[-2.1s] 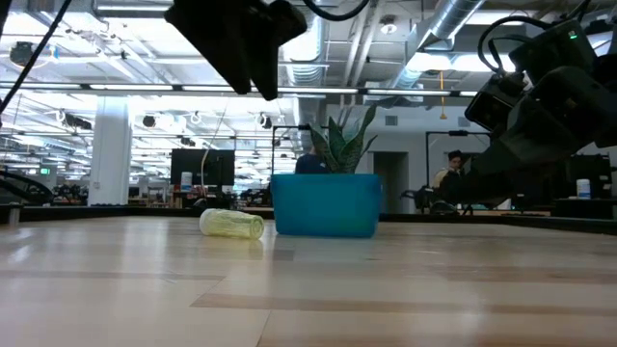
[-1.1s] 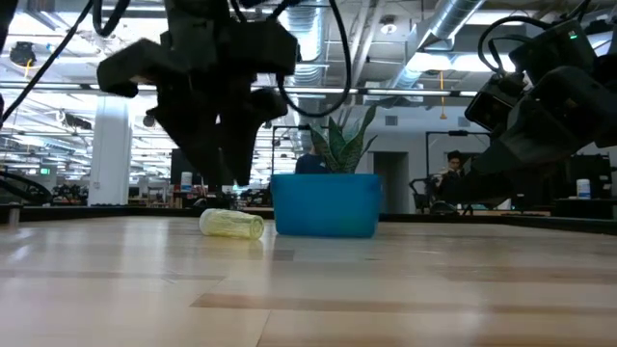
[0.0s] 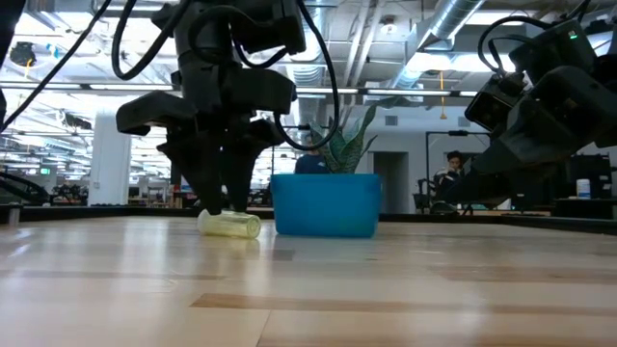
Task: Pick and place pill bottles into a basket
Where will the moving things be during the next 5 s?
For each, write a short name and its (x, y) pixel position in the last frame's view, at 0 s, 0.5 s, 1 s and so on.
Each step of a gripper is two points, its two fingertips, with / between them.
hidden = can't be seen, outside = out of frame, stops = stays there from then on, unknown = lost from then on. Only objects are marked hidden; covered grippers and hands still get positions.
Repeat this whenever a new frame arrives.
yellow pill bottle with white cap: (228, 225) (225, 225) (222, 225) (228, 210) (248, 175) (275, 163) (305, 166) (335, 170) hidden hidden hidden
robot's left gripper: (242, 211)/(220, 215) (238, 232)/(213, 236) (240, 235)/(217, 237) (229, 236)/(218, 236) (243, 200)/(231, 200) (333, 122)/(327, 123) (357, 117)/(364, 115) (354, 168)/(363, 164) (352, 175)/(366, 169) (349, 30)/(359, 10) outside
robot's right gripper: (473, 171)/(445, 200) (464, 173)/(441, 200) (464, 173)/(441, 200) (464, 173)/(441, 200) (464, 173)/(441, 200) (464, 173)/(441, 200) (469, 172)/(444, 200) (482, 171)/(451, 200) (484, 172)/(452, 201) (466, 71)/(421, 102) (490, 12)/(429, 56)

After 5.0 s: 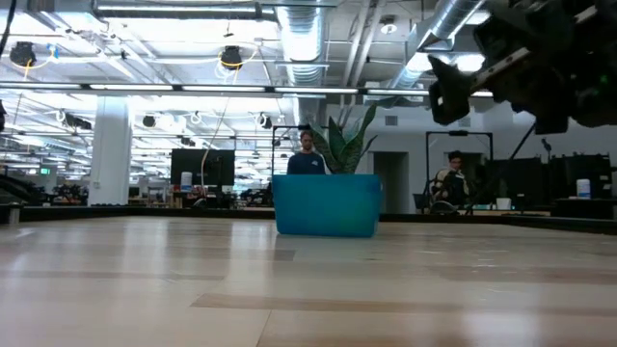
robot's left gripper: outside (219, 1)/outside (164, 66)/(135, 44) (159, 75)/(130, 55) (163, 76)/(136, 57) (163, 82)/(137, 65) (159, 104)/(133, 88) (157, 114)/(132, 99) (152, 129)/(126, 115) (154, 132)/(130, 119) (154, 132)/(130, 119)
robot's right gripper: (490, 12)/(429, 56) (499, 47)/(441, 85) (489, 55)/(434, 91) outside outside/(482, 36) (495, 91)/(466, 116) (496, 127)/(474, 145) stops

